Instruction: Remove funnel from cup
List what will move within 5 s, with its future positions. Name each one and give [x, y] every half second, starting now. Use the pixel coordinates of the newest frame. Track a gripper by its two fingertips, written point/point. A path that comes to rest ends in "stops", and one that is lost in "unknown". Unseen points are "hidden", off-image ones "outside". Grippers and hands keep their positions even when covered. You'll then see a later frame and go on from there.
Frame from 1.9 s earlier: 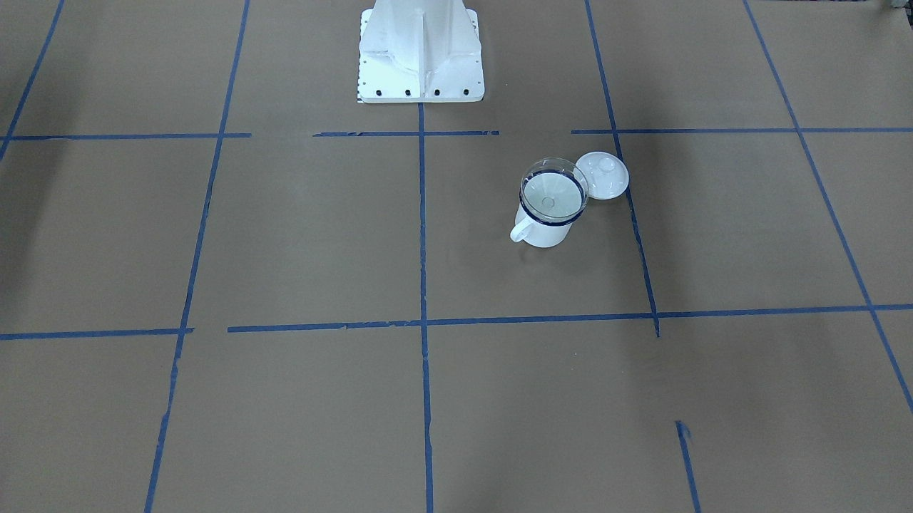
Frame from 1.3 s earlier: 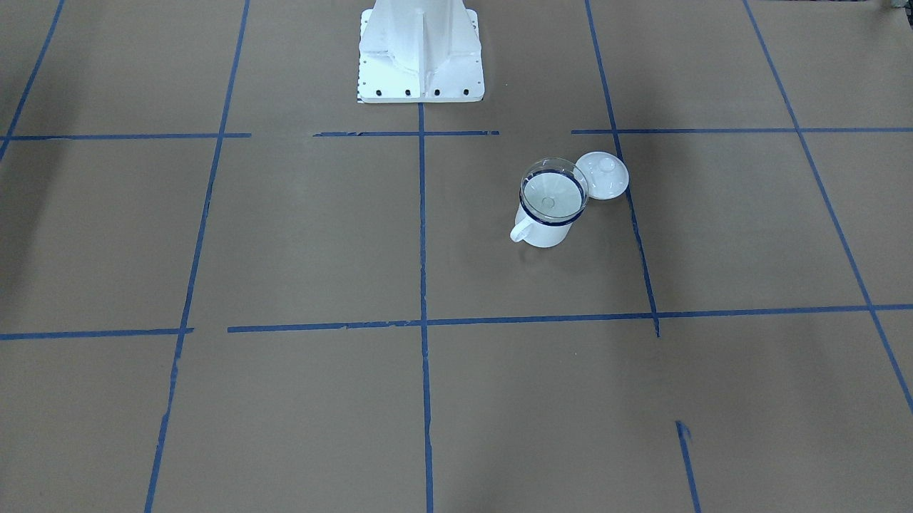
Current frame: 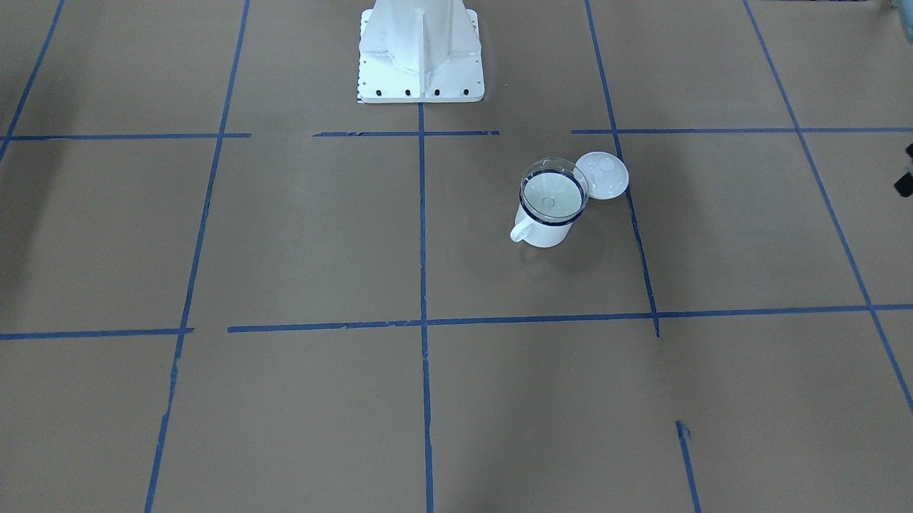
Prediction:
clear plastic funnel: [553, 192] [553, 192] [553, 192] [553, 192] [554, 192] [554, 192] [562, 192] [618, 191] [623, 274] [631, 362] [634, 397]
robot's left gripper: outside/[898, 194] [762, 206]/[706, 206] [603, 201]/[550, 207] [560, 203]/[513, 210] [549, 203]/[507, 208] [530, 205]/[523, 206] [537, 184]/[534, 184] [586, 187]/[584, 188] [630, 328]/[629, 329] [646, 403]/[646, 404] [636, 398]/[636, 401]

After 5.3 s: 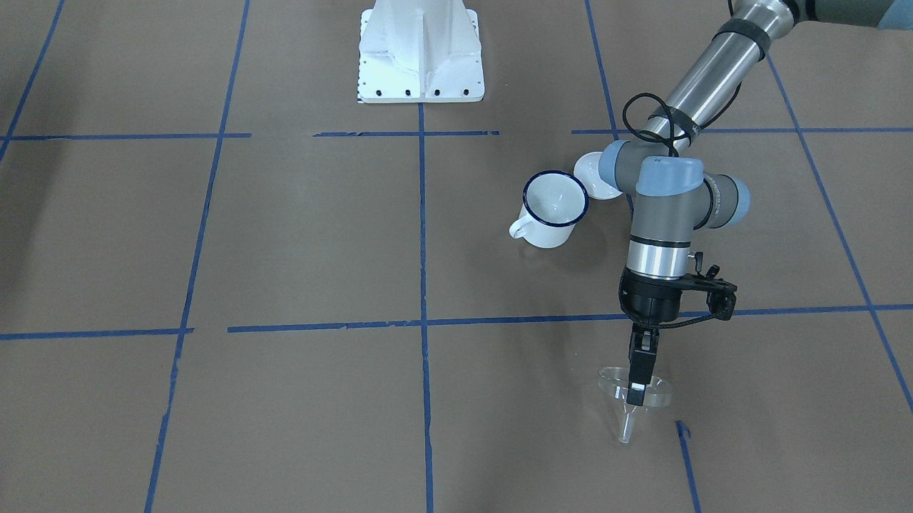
robot's left gripper: [636, 388]/[633, 404] [636, 329]/[610, 348] [653, 192]/[606, 204] [659, 107]/[610, 109] [635, 141]/[590, 146] [634, 172]/[591, 178] [626, 169]/[584, 174] [621, 166]/[582, 171] [616, 165]/[588, 169] stops

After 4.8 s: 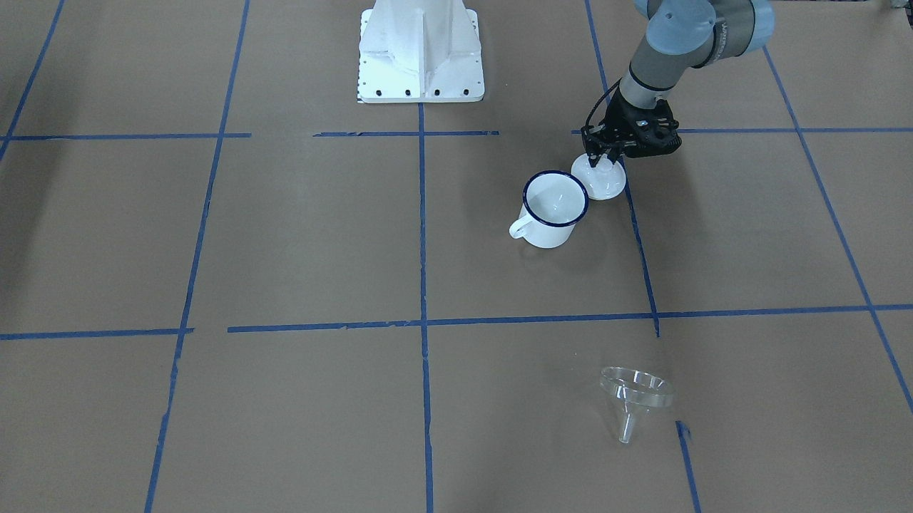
round white lid: [599, 177] [599, 177] [599, 177] [600, 177] [607, 178] [615, 179] [621, 178] [610, 164] [587, 190] [571, 203] [563, 199]
robot's left gripper: [609, 165]/[593, 167] [614, 166]/[592, 169] [612, 167]/[590, 170] [612, 168]/[591, 170] [612, 168]/[592, 171] [612, 170]/[596, 172] [638, 165]/[621, 168] [628, 149]/[610, 153] [591, 176]/[573, 181] [581, 191]/[562, 197] [574, 186]/[556, 191]

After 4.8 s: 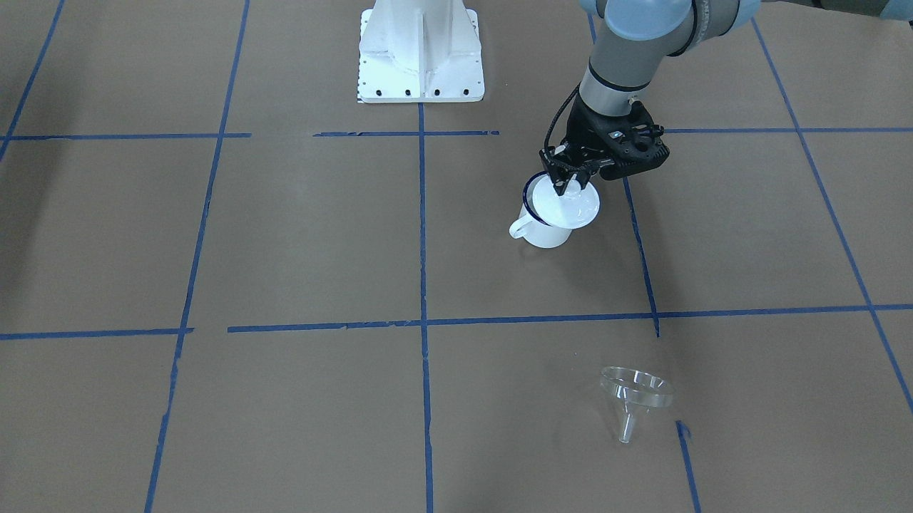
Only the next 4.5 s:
robot's left gripper: [576, 187]/[558, 192] [572, 184]/[554, 189] [568, 183]/[550, 188] [569, 182]/[552, 187] [575, 180]/[548, 187] [596, 173]/[548, 183] [745, 203]/[687, 206] outside/[882, 197] outside outside

